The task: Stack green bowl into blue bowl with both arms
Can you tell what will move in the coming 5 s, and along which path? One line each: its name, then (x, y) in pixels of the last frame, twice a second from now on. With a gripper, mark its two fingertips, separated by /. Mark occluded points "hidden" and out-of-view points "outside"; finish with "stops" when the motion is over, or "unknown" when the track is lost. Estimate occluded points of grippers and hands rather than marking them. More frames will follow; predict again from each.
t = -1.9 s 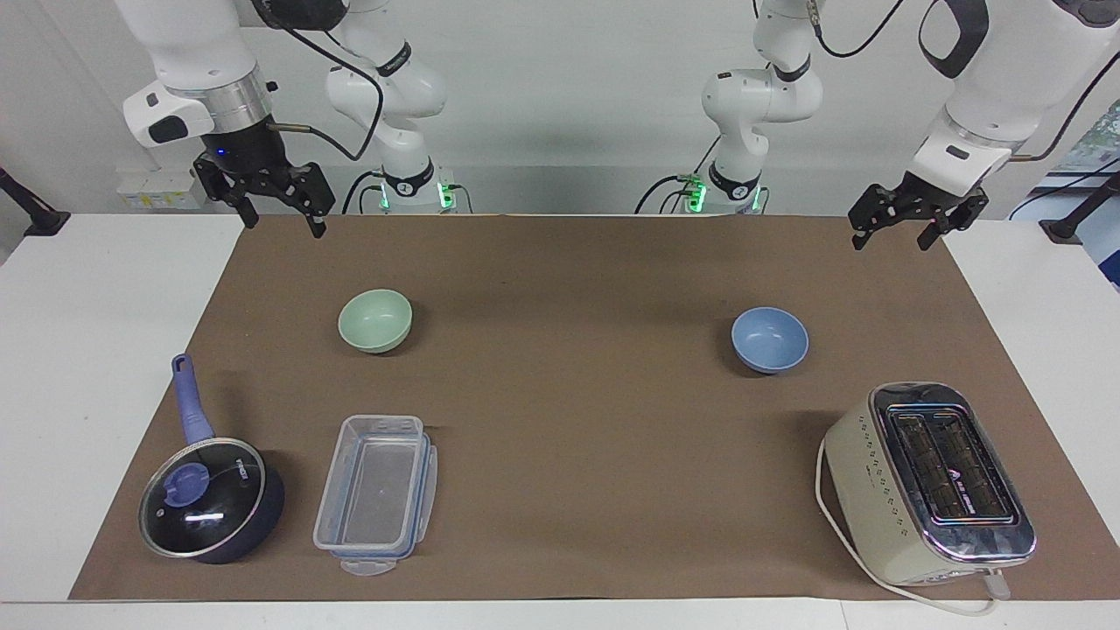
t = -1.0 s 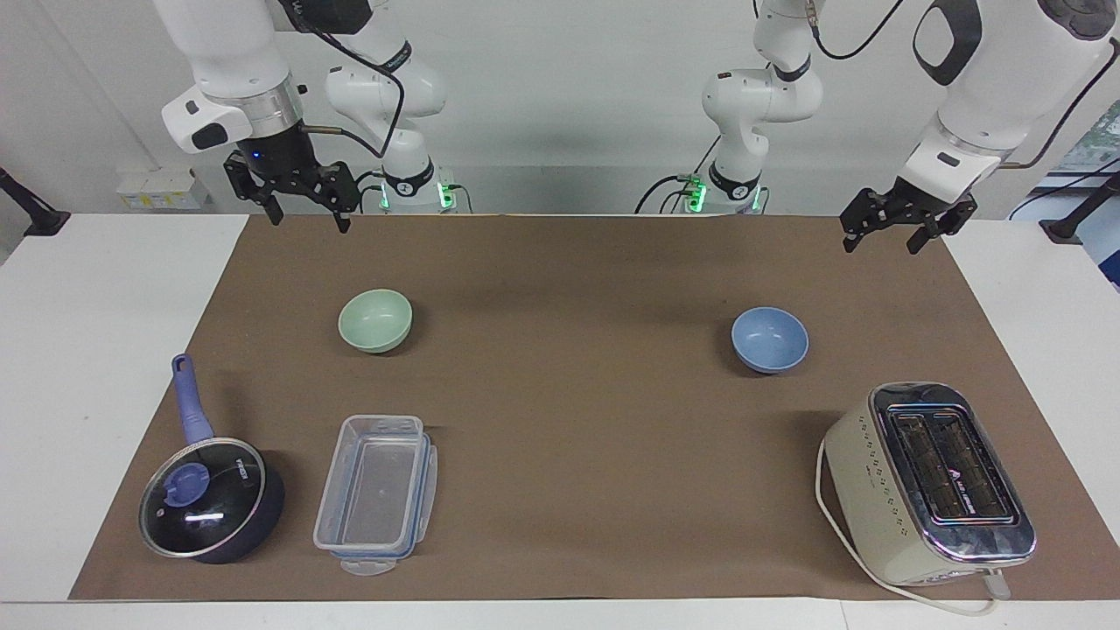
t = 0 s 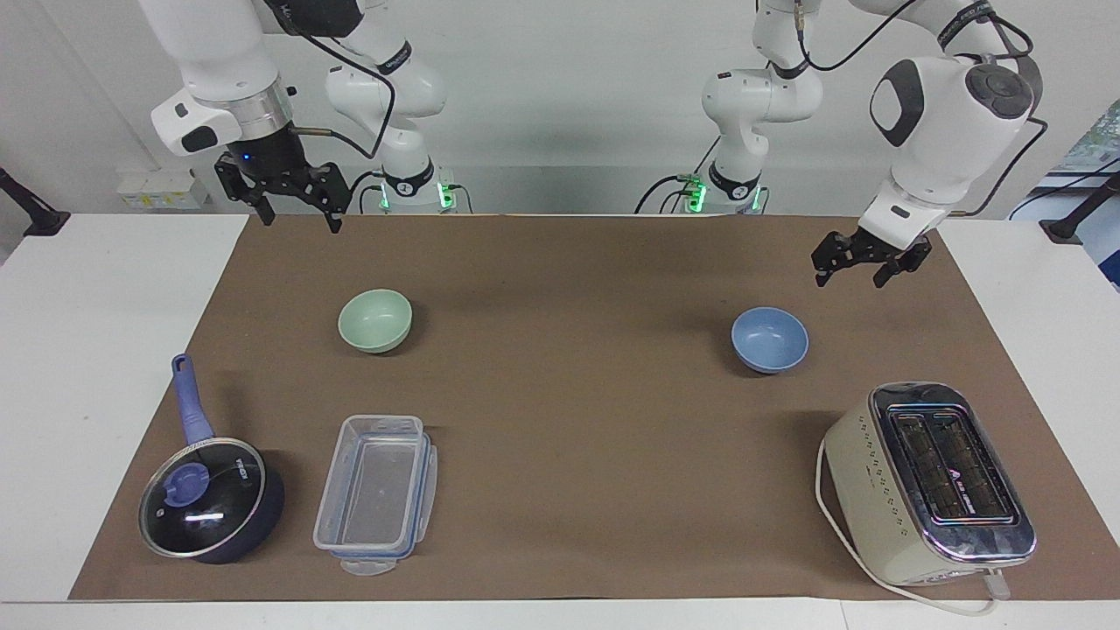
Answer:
blue bowl: (770, 340) (770, 340) (770, 340) (770, 340) (770, 340) (760, 342) (758, 343) (762, 331) (765, 308) (745, 302) (639, 309)
robot's left gripper: (820, 284)/(874, 284) (803, 316)/(852, 312) (778, 342)/(824, 337) (764, 345)/(808, 340) (768, 347)/(803, 342) (783, 346)/(786, 345) (786, 344)/(789, 344) (790, 326)/(793, 326) (782, 309)/(785, 309) (715, 315)/(718, 315) (650, 320)/(653, 320)

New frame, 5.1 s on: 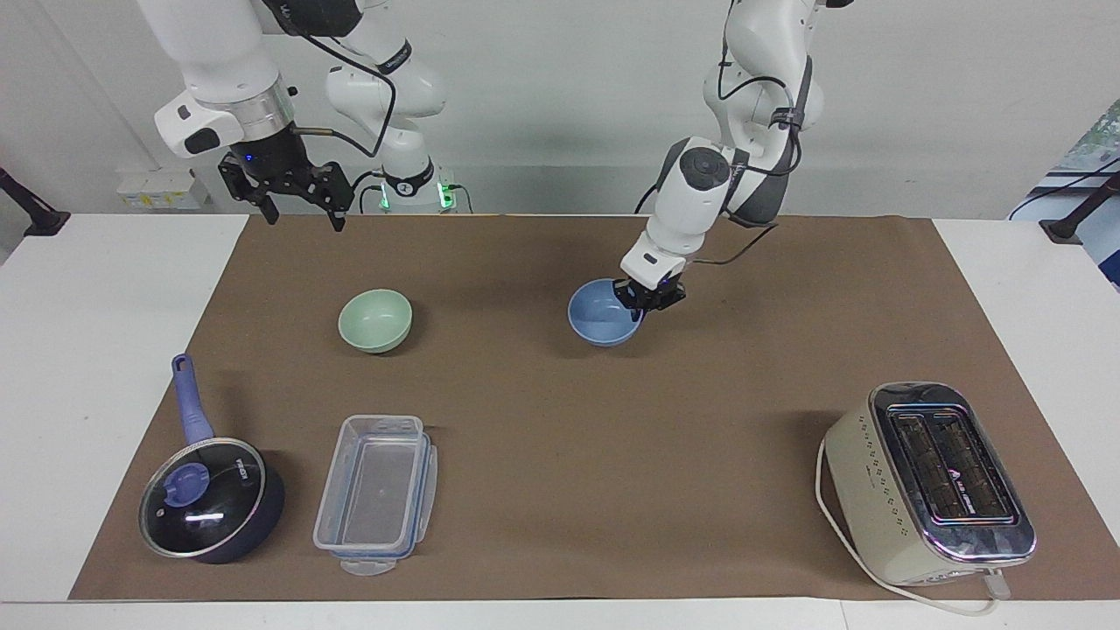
blue bowl: (605, 311) (585, 313) stops
robot's left gripper: (634, 320)/(637, 320) (612, 322)/(615, 322) (595, 331)/(617, 333) (617, 329)/(662, 328) (688, 343)/(733, 338) (797, 324)/(846, 325) (849, 306)/(905, 307) (878, 262)/(940, 261) (881, 251)/(942, 250) stops
robot's right gripper: (277, 220)/(338, 227) (275, 220)/(336, 227) (272, 220)/(333, 227) (271, 220)/(332, 227) (272, 248)/(330, 252) (283, 282)/(335, 284) (309, 304)/(357, 305) (315, 322)/(362, 322) (323, 325)/(363, 324) (343, 326)/(347, 326) (360, 309)/(362, 309)

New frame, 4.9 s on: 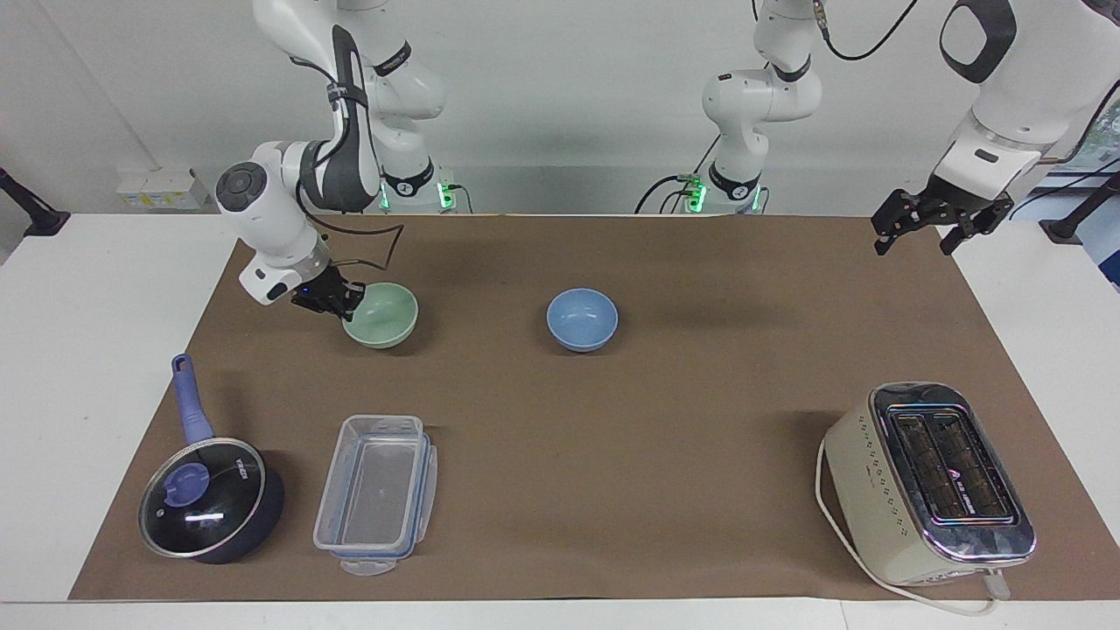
green bowl: (380, 315) (415, 299) (530, 303) (555, 303) (581, 303) (583, 306) stops
robot's right gripper: (353, 312)/(355, 312) (413, 302)/(416, 302) (494, 305)/(497, 305) (537, 299)/(539, 299) (547, 306)/(549, 306) (549, 311)/(552, 311) (549, 315)/(551, 315) (548, 312)/(550, 312) (546, 309)/(548, 309) (544, 309)/(552, 309) (500, 305)/(542, 303)

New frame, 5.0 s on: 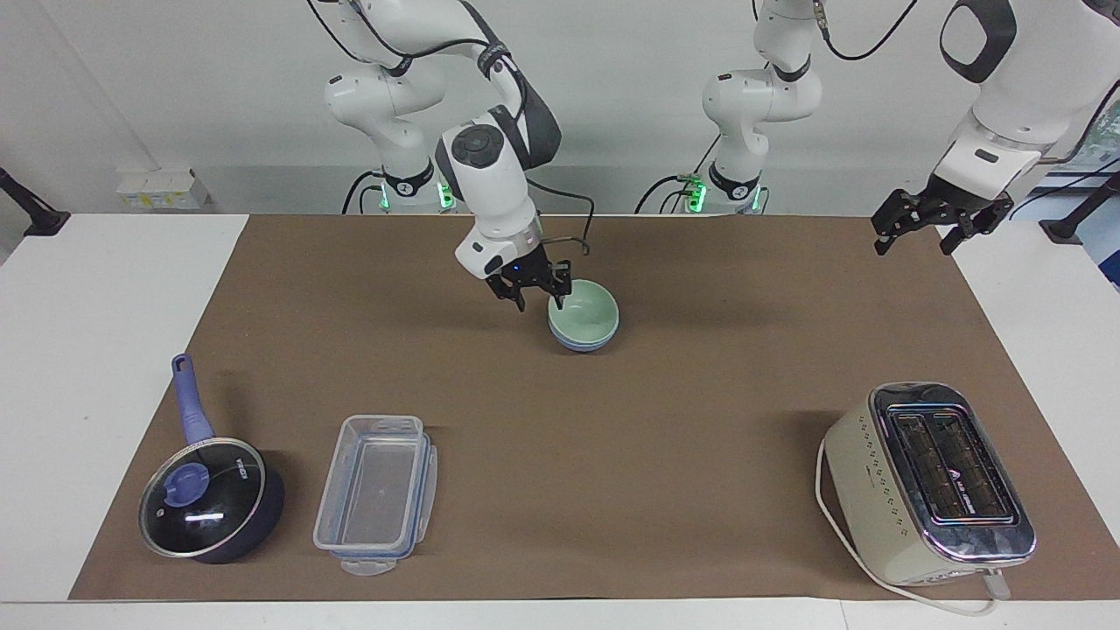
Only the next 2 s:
robot's right gripper: (500, 305)/(542, 303) (351, 292)/(401, 298) (270, 227)/(326, 239) (260, 231)/(321, 243) (275, 224)/(335, 235)

